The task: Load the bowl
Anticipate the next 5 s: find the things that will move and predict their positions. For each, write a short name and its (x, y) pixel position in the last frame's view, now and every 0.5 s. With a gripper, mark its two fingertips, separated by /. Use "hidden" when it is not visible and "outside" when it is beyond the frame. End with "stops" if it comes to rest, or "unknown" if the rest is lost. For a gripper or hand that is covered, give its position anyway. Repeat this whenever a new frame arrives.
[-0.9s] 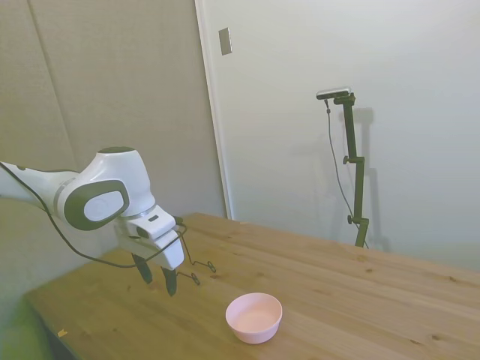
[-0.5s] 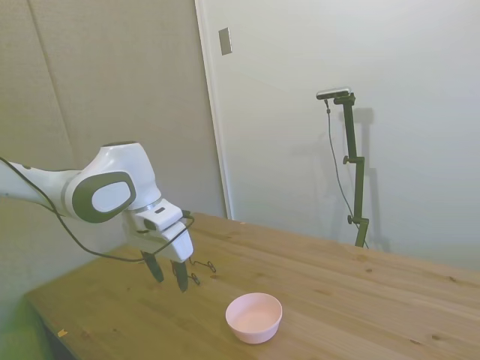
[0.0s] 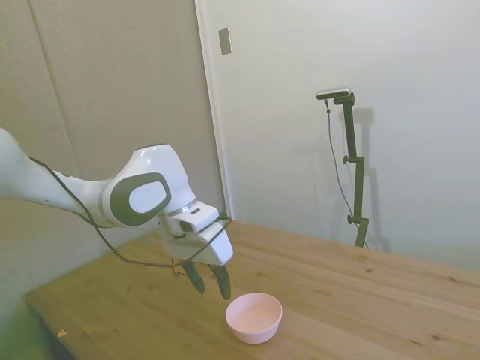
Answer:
pink bowl: (254, 318) (254, 318) (254, 318) (254, 318) (250, 311) (233, 271) (210, 256) (195, 248) (192, 251) (189, 253) (189, 255)
robot gripper: (203, 294)/(227, 300) (222, 306)/(245, 315) (233, 312)/(254, 321) (233, 309)/(246, 317) (234, 304)/(238, 307) (216, 260)/(220, 263) (192, 243)/(196, 245) (177, 234)/(180, 236) (175, 236)/(178, 238) (171, 239)/(175, 241) (171, 239)/(177, 243)

